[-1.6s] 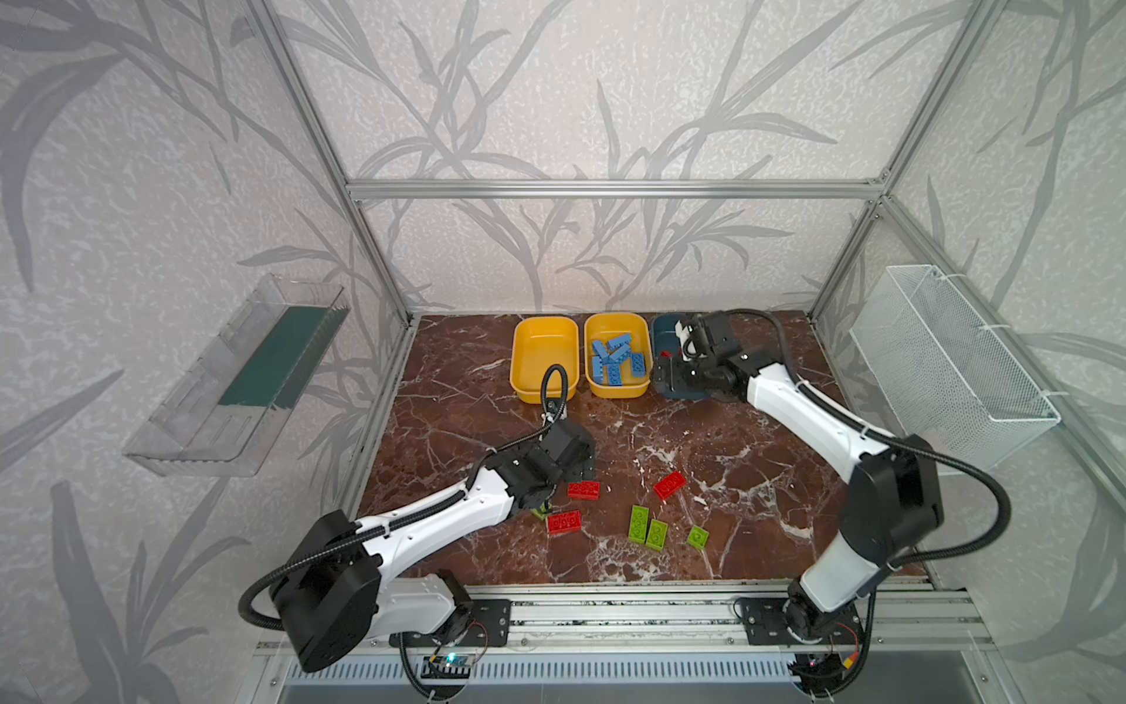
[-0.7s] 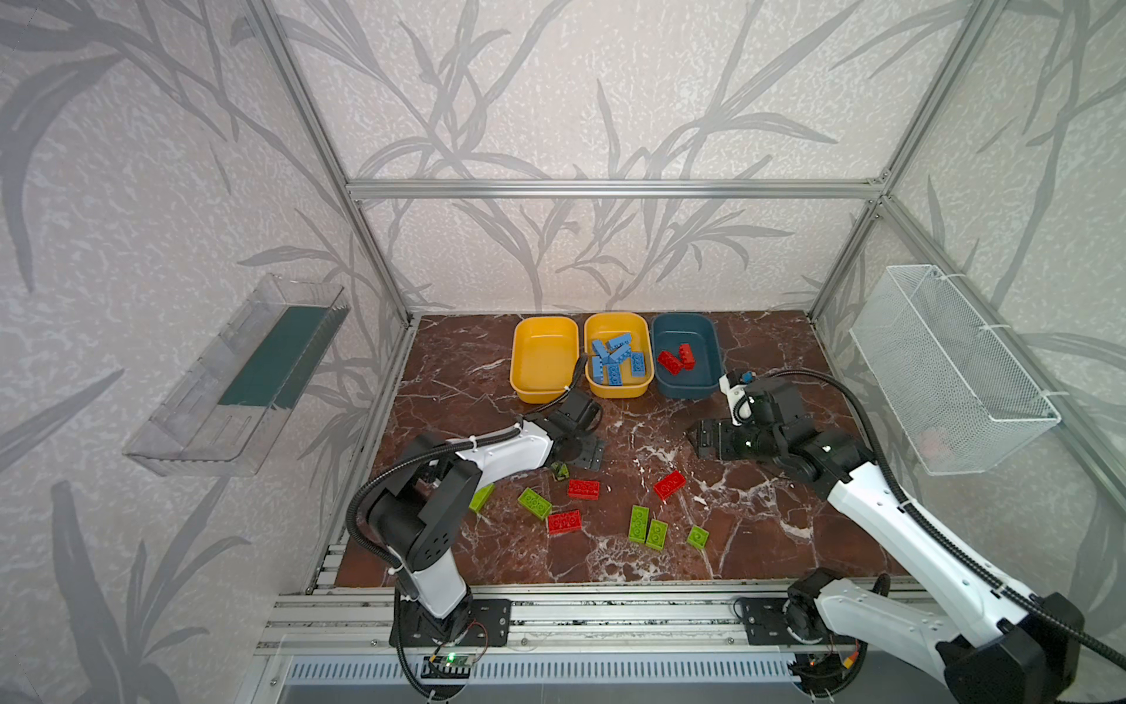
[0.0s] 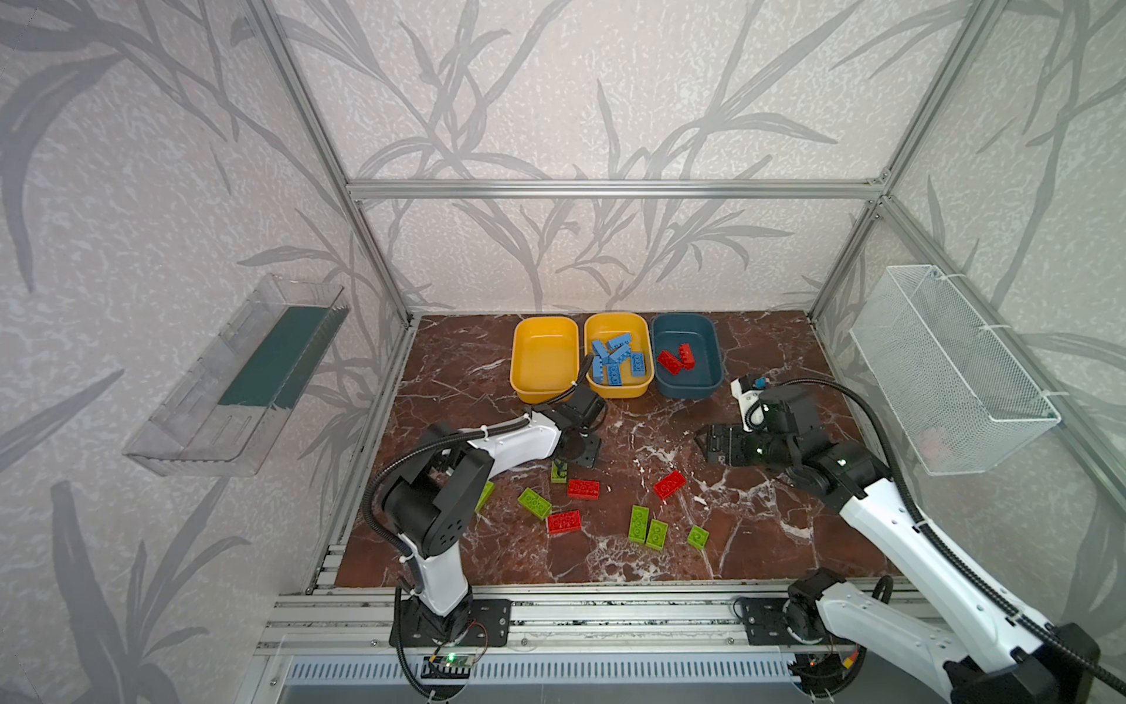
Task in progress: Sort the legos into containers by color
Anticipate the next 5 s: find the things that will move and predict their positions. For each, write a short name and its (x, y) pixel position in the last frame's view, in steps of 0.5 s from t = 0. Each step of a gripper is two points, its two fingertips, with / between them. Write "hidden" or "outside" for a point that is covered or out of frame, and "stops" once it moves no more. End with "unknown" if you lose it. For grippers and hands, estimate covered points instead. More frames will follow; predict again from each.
red lego brick: (669, 484) (669, 484) (669, 484) (669, 484) (669, 484) (664, 482) (656, 478) (647, 473) hidden (681, 363) hidden
robot's left gripper: (567, 449)/(593, 456) (631, 363)/(657, 368) (668, 341)/(702, 343) (637, 349)/(678, 352) (537, 434)/(582, 432) (492, 453)/(539, 444) (486, 460)/(533, 450) (491, 464)/(538, 457) (536, 459)/(580, 457) (559, 468)/(603, 466) (559, 489)/(603, 487)
robot's right gripper: (695, 436)/(737, 435) (707, 454)/(748, 455) (711, 455)/(752, 459) (707, 460)/(750, 465) (666, 485)/(705, 486) (639, 480)/(674, 486) (626, 482)/(644, 481) (636, 461)/(650, 459) (674, 369)/(687, 369) (659, 342)/(697, 342) (663, 371)/(706, 369)

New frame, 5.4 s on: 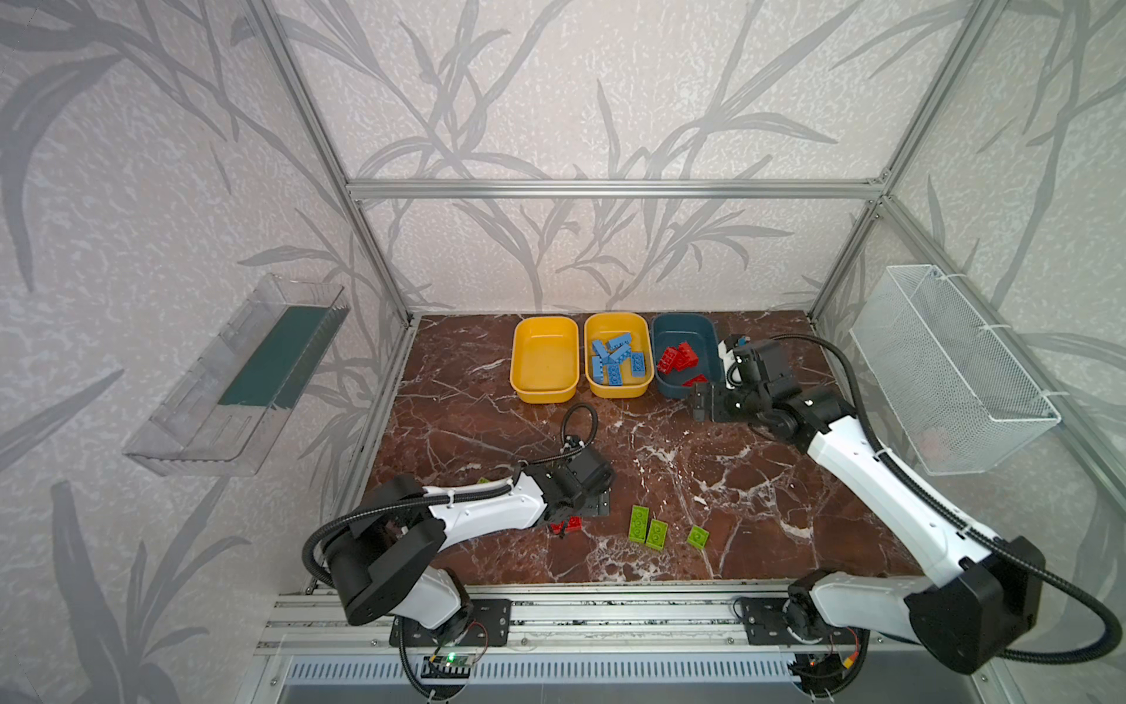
robot's left gripper: (559, 496)/(602, 496) (574, 487)/(604, 488) (600, 459)/(628, 462) (659, 361)/(685, 363) (653, 349)/(691, 347) (597, 398)/(642, 399) (536, 515)/(583, 509) (532, 527)/(579, 520) (548, 526)/(577, 522) (572, 502)/(600, 501) (643, 371)/(670, 372)
robot's right gripper: (688, 398)/(733, 398) (696, 421)/(742, 420) (708, 425)/(754, 424) (722, 434)/(768, 437) (727, 429)/(774, 433) (713, 437)/(758, 439) (689, 454)/(734, 450) (695, 453)/(741, 450) (698, 452)/(744, 449) (707, 452)/(754, 449) (712, 459)/(760, 456)

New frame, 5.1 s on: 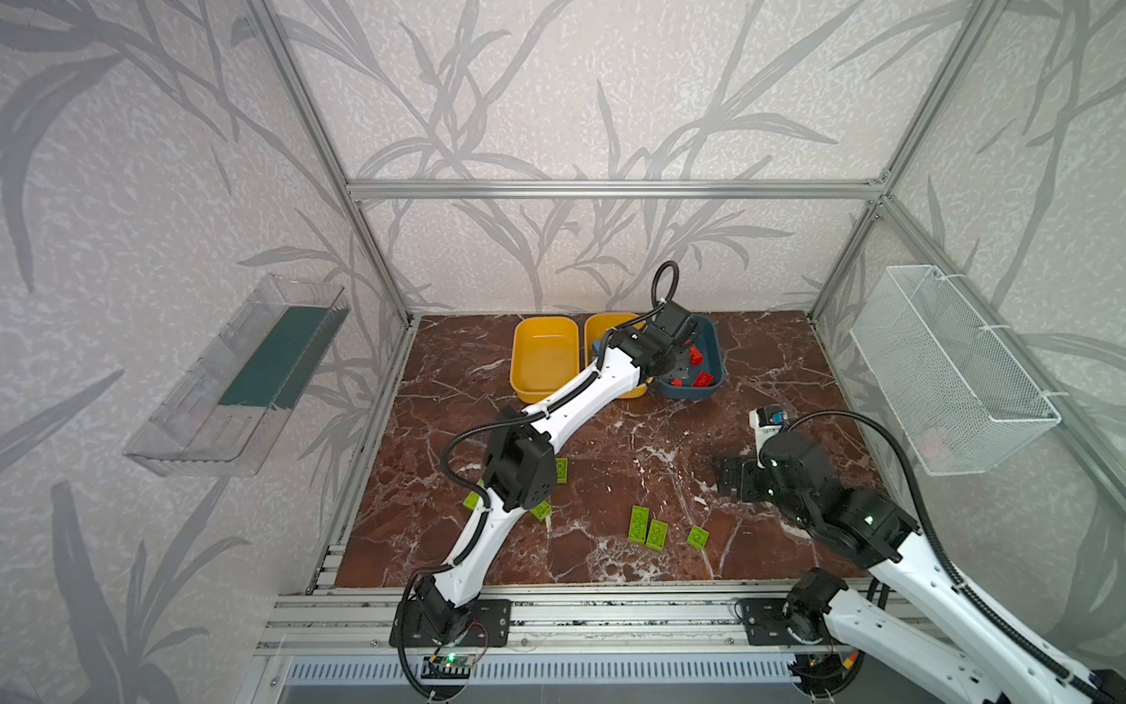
green lego brick: (560, 470) hidden (560, 470) hidden hidden hidden hidden hidden hidden (563, 341) (563, 341)
robot's left gripper: (657, 361)/(683, 362) (656, 352)/(695, 354) (608, 372)/(652, 374) (530, 448)/(576, 446) (519, 458)/(565, 455) (528, 466)/(571, 466) (551, 469)/(567, 469) (558, 408)/(571, 408) (544, 340)/(557, 337) (532, 357)/(560, 351) (508, 439)/(537, 428)
robot's right gripper: (712, 460)/(759, 458) (718, 459)/(766, 458) (710, 463)/(757, 462) (672, 471)/(717, 463) (651, 471)/(696, 460) (653, 476)/(698, 468) (668, 474)/(712, 471) (667, 474)/(710, 471) (672, 468)/(714, 467) (673, 464)/(714, 463) (664, 464)/(705, 461)

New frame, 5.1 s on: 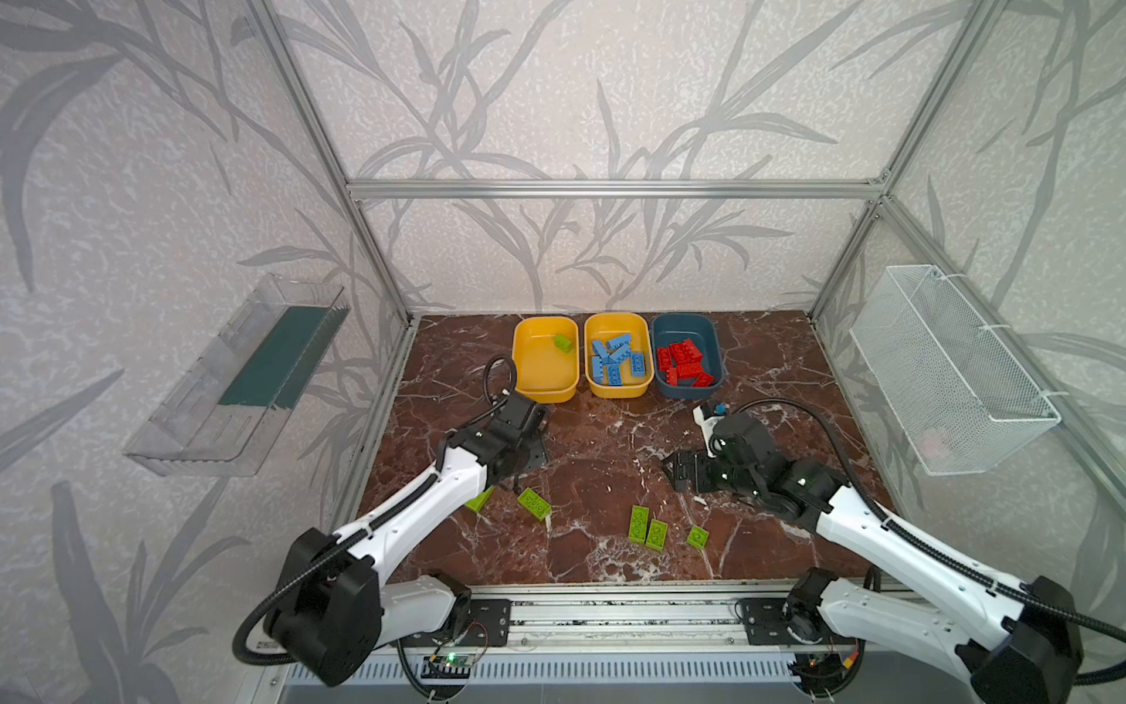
green lego brick: (535, 503) (535, 503) (540, 505) (544, 503) (561, 419) (552, 354) stops
robot's left gripper: (508, 460)/(538, 449) (508, 498)/(536, 484) (520, 507)/(549, 493) (533, 494)/(546, 489) (548, 409)/(561, 405) (541, 348)/(553, 344) (525, 363)/(557, 354) (460, 475)/(499, 455) (459, 494)/(499, 474) (482, 492)/(519, 476) (483, 503)/(519, 488)

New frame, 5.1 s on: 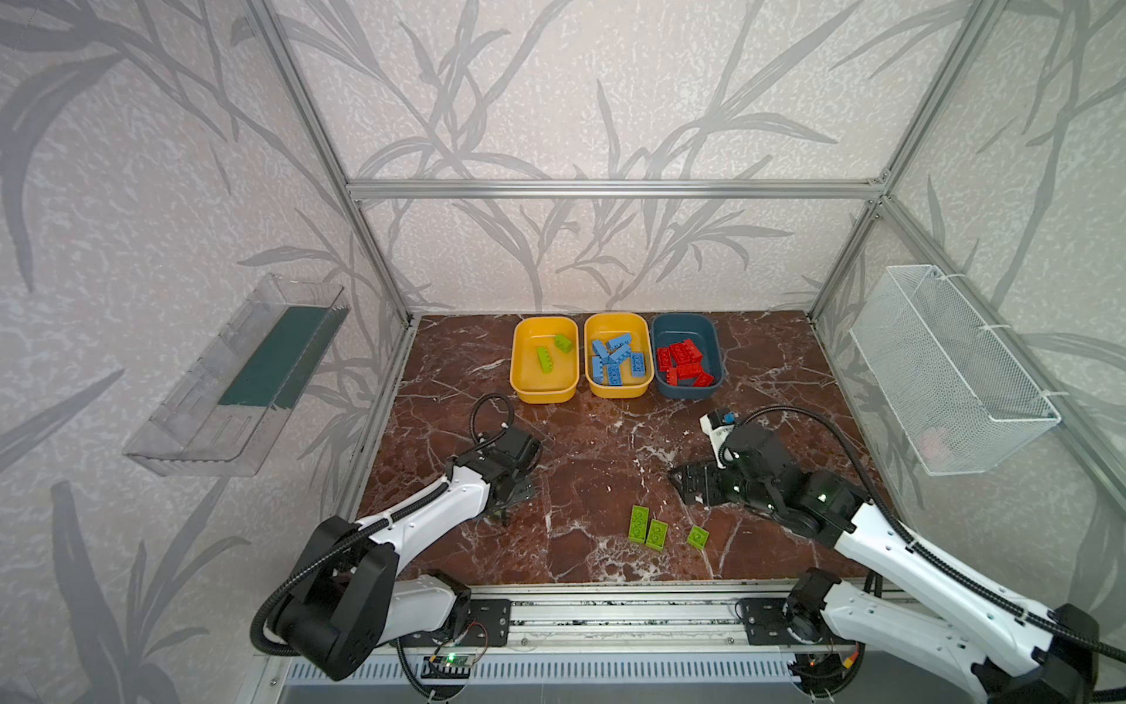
robot's left gripper: (482, 503)/(518, 488) (493, 501)/(512, 493) (513, 453)/(525, 449) (528, 367)/(539, 364) (520, 376)/(551, 367) (516, 454)/(554, 445) (488, 479)/(528, 462) (477, 485)/(518, 467) stops
robot's right gripper: (669, 475)/(710, 468) (671, 477)/(712, 470) (672, 477)/(713, 470) (674, 475)/(716, 469) (667, 467)/(710, 461) (650, 496)/(687, 486) (629, 516)/(658, 509) (618, 526)/(637, 520) (613, 529)/(631, 523) (614, 530)/(627, 524) (577, 414)/(590, 411)

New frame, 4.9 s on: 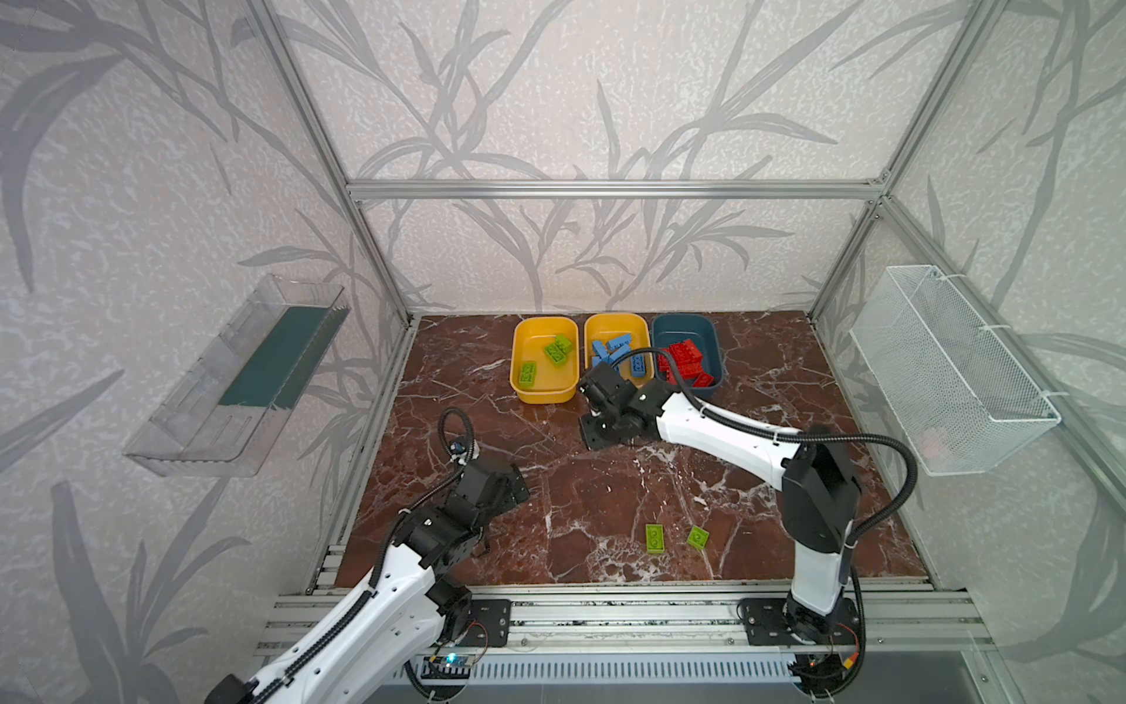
green lego brick: (655, 539) (655, 539) (655, 539) (655, 539) (655, 539) hidden hidden hidden hidden hidden (551, 352)
robot's left gripper: (474, 491)/(518, 473) (471, 489)/(515, 469) (477, 480)/(520, 460) (495, 478)/(537, 460) (501, 494)/(543, 477) (496, 505)/(537, 487) (493, 508)/(534, 491) (487, 510)/(529, 492) (485, 507)/(528, 491) (474, 496)/(518, 476) (475, 489)/(519, 469)
robot's right gripper: (582, 439)/(596, 435) (541, 355)/(554, 353) (548, 362)/(575, 359) (601, 412)/(631, 403) (641, 503)/(672, 491) (644, 542)/(671, 532) (648, 549)/(663, 545) (626, 532)/(641, 527) (566, 415)/(578, 411) (528, 355)/(549, 350) (554, 367)/(584, 359)

